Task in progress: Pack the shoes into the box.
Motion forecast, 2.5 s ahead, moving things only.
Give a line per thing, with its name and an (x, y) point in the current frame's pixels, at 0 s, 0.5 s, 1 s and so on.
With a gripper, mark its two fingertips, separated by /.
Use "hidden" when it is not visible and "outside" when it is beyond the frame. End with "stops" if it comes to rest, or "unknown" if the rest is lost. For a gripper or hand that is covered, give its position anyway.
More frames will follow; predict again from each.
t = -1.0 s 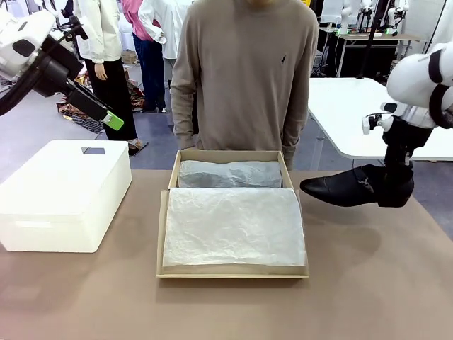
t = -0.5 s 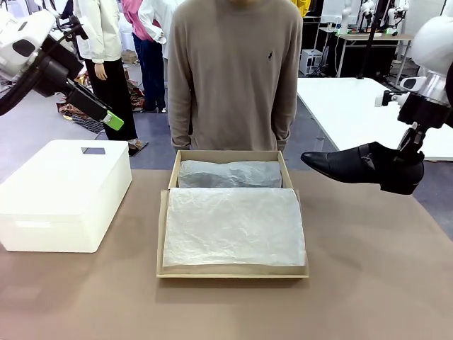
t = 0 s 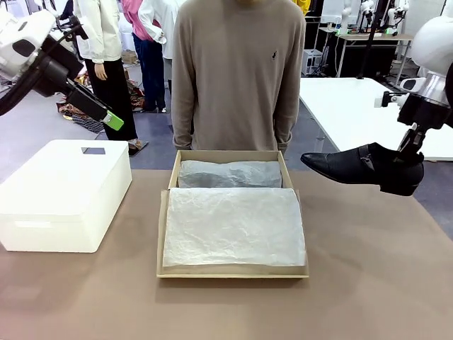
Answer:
black leather shoe: (367, 167) (364, 162) (355, 145) (330, 138) (324, 138) (326, 139)
robot's right gripper: (393, 171)/(393, 171) (392, 170)/(392, 170) (384, 150)/(383, 150) (352, 147)/(350, 146) (346, 148)/(345, 148) (346, 148)/(344, 148)

